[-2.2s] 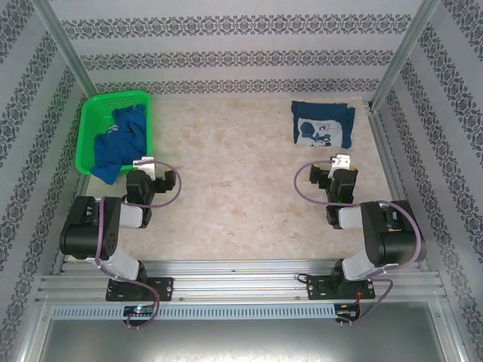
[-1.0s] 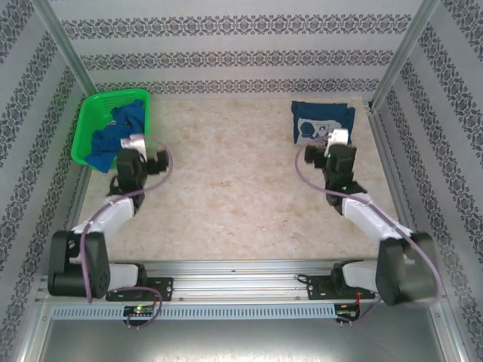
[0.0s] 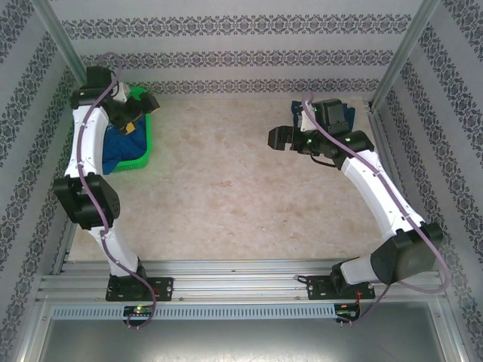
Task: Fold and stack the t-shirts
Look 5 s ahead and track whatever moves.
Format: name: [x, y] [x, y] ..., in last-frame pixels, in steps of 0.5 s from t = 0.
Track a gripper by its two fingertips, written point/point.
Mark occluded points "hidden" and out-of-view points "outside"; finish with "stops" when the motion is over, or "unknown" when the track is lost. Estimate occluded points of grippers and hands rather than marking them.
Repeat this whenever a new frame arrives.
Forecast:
blue t-shirt with panda print: [118, 139] [118, 138] [119, 138] [119, 140] [119, 141] [146, 116] [199, 125] [227, 156] [237, 167] stops
robot's left gripper: [136, 125]/[156, 109] [119, 131]/[138, 115] [114, 149]/[132, 139] [134, 156]/[135, 155] [130, 122]/[130, 122] [145, 78]/[145, 78] [201, 59]/[201, 59] [227, 125]/[227, 125] [234, 147]/[251, 137] [176, 178]/[190, 167] [169, 186]/[181, 176]
robot's right gripper: [270, 139]/[294, 142] [262, 146]/[285, 150] [250, 154]/[273, 157] [248, 160]/[272, 161] [258, 153]/[279, 157] [266, 144]/[285, 149] [278, 136]/[297, 143] [284, 140]/[302, 150] [284, 145]/[303, 155] [264, 156]/[285, 163] [247, 144]/[270, 146]

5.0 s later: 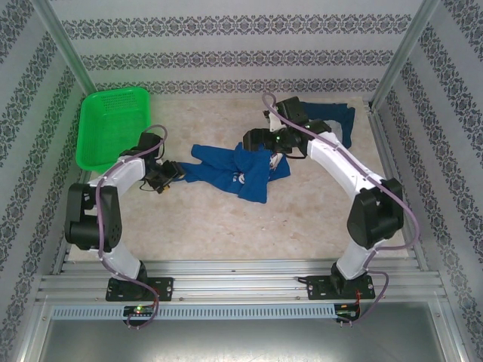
blue t-shirt with panda print: [239, 168] [239, 168] [239, 168] [237, 169] [236, 167] [238, 163] [239, 159] [236, 154] [232, 148] [235, 164] [242, 183]
robot's left gripper: [169, 186]/[181, 177] [173, 184]/[181, 178] [177, 175]/[177, 175] [171, 154]/[171, 154] [172, 163]/[172, 163] [171, 164]/[171, 164] [158, 148]/[158, 148] [148, 121]/[148, 121] [134, 98]/[134, 98] [132, 100]/[132, 100] [167, 146]/[167, 146]
robot's right gripper: [247, 144]/[270, 146] [246, 136]/[270, 133] [240, 134]/[261, 129] [234, 145]/[255, 141] [239, 158]/[254, 155] [249, 156]/[249, 156] [292, 122]/[292, 122] [306, 114]/[306, 115] [309, 103]/[310, 103] [316, 106]/[316, 107] [306, 154]/[308, 155]

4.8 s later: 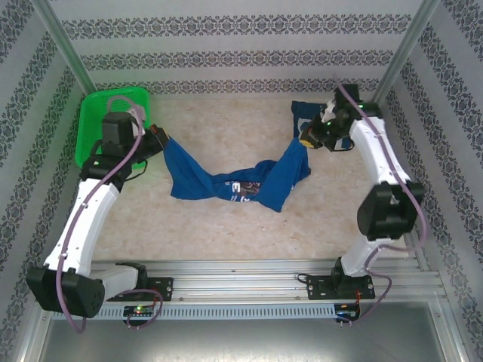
blue t-shirt with panda print: [240, 181] [244, 187] [248, 188] [248, 188] [248, 188] [246, 187] [237, 183] [245, 187] [253, 191] [257, 194] [258, 195]
robot's left gripper: [164, 134]/[164, 134] [168, 154]/[168, 154] [170, 176]/[170, 176] [172, 182]/[172, 182] [173, 184]/[173, 183] [173, 183]/[173, 183] [162, 147]/[162, 147] [108, 69]/[108, 69] [152, 143]/[152, 143] [170, 208]/[172, 207] [183, 140]/[202, 134]
robot's right gripper: [302, 141]/[303, 142] [304, 143]/[317, 150] [261, 197]/[274, 198] [255, 208]/[265, 208] [256, 203]/[266, 204] [262, 201]/[264, 201] [290, 169]/[291, 169] [394, 93]/[394, 93] [355, 123]/[355, 123] [346, 165]/[346, 165] [342, 171]/[343, 172]

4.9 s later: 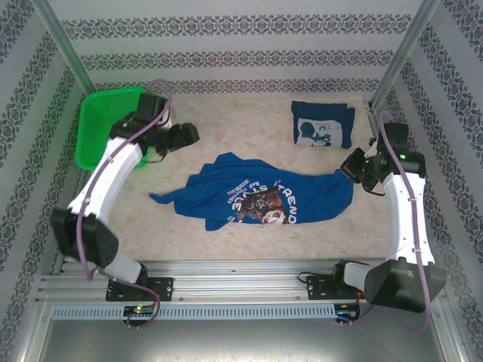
blue t-shirt with panda print: [258, 195] [258, 195] [258, 195] [256, 191] [256, 197] [256, 200] [256, 200] [256, 200] [256, 200] [247, 189] [245, 160]
robot's left gripper: [177, 147]/[195, 139] [210, 146]/[223, 144] [220, 155]/[231, 155] [228, 149]/[228, 149] [211, 158]/[211, 158] [196, 201]/[212, 199] [199, 203]/[209, 196] [201, 206]/[210, 198] [202, 205]/[208, 199] [206, 182]/[207, 182] [153, 83]/[153, 83]
robot's right gripper: [344, 171]/[344, 171] [334, 175]/[334, 176] [328, 178]/[329, 179] [328, 177]/[328, 177] [325, 173]/[326, 174] [323, 174]/[324, 174] [321, 174]/[322, 175] [322, 175]/[322, 176] [322, 178]/[323, 178] [323, 175]/[323, 176] [357, 93]/[357, 94]

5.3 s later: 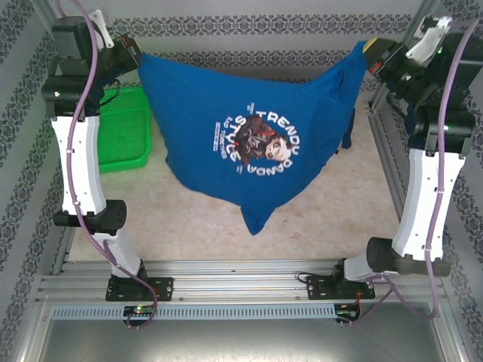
blue t-shirt with panda print: [249, 130] [249, 123] [250, 115] [235, 54] [239, 100] [238, 146] [230, 176] [225, 187] [224, 189] [224, 186] [224, 185]
robot's left gripper: [134, 47]/[134, 47] [117, 29]/[117, 29] [155, 30]/[155, 30] outside [132, 68]/[132, 68] [157, 174]/[157, 174] [142, 215]/[142, 215] [131, 229]/[131, 228] [134, 226]/[134, 226] [135, 218]/[135, 217] [136, 211]/[136, 211]
robot's right gripper: [369, 45]/[370, 46] [382, 29]/[382, 30] [338, 13]/[339, 13] outside [347, 85]/[348, 85] [335, 189]/[335, 189] [331, 216]/[331, 217] [330, 222]/[330, 223] [314, 208]/[314, 209] [312, 195]/[312, 196] [306, 183]/[307, 183]

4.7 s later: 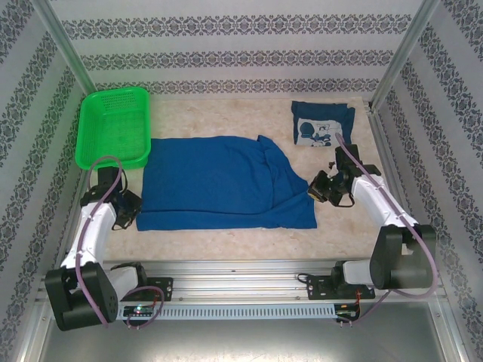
robot's left gripper: [136, 212]/[136, 211] [137, 211]/[137, 210] [139, 207]/[139, 207] [140, 207]/[140, 207] [140, 208]/[140, 208] [134, 213]/[145, 201] [130, 213]/[144, 194] [141, 235]/[150, 223] [143, 234]/[143, 234] [139, 234]/[147, 223] [157, 184]/[169, 172]
robot's right gripper: [310, 193]/[310, 194] [302, 182]/[303, 182] [301, 176]/[302, 176] [300, 174]/[300, 174] [295, 169]/[295, 170] [288, 165]/[292, 167] [305, 171]/[321, 181] [304, 203]/[315, 210] [314, 210]/[315, 211] [320, 215]/[326, 220] [298, 148]/[308, 154]

